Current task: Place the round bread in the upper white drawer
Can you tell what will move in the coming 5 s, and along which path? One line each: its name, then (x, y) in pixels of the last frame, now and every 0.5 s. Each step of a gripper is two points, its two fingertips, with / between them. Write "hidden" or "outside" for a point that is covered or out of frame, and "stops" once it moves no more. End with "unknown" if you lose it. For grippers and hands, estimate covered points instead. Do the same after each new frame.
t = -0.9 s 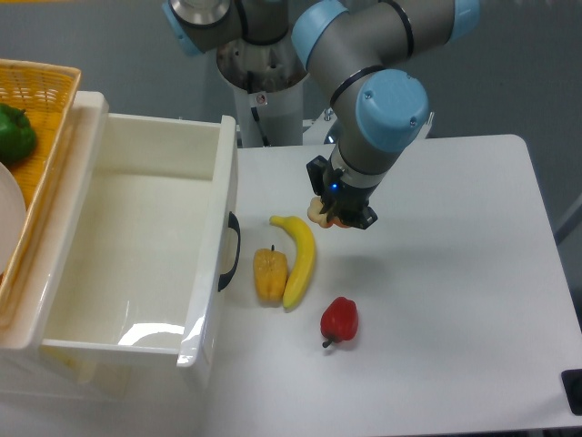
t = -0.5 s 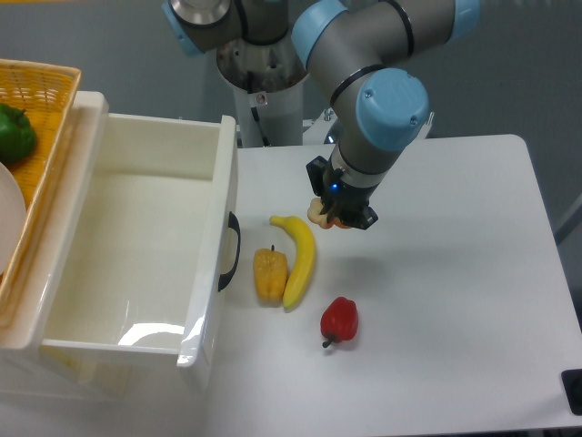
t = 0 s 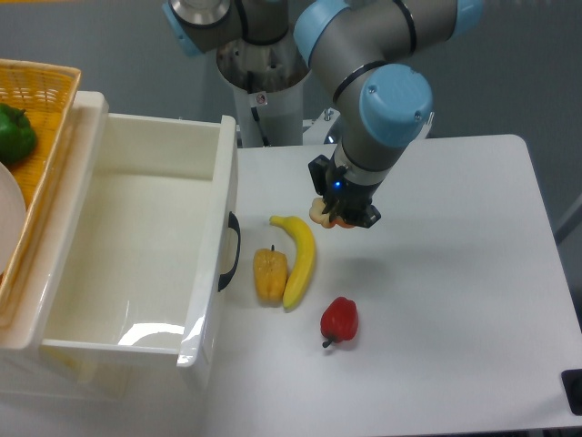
round bread: (333, 211) (322, 209) (311, 206) (287, 198) (247, 186) (205, 182) (174, 189) (173, 211) (176, 220) (178, 211) (179, 204)
gripper: (330, 216)/(326, 212) (337, 210)/(332, 206) (322, 202)/(316, 198) (291, 195)/(285, 191) (254, 178)/(246, 174) (206, 177)/(197, 172) (177, 185)/(164, 177) (176, 202)/(131, 174) (171, 204)/(123, 171) (180, 205)/(124, 168) (225, 210)/(171, 177)

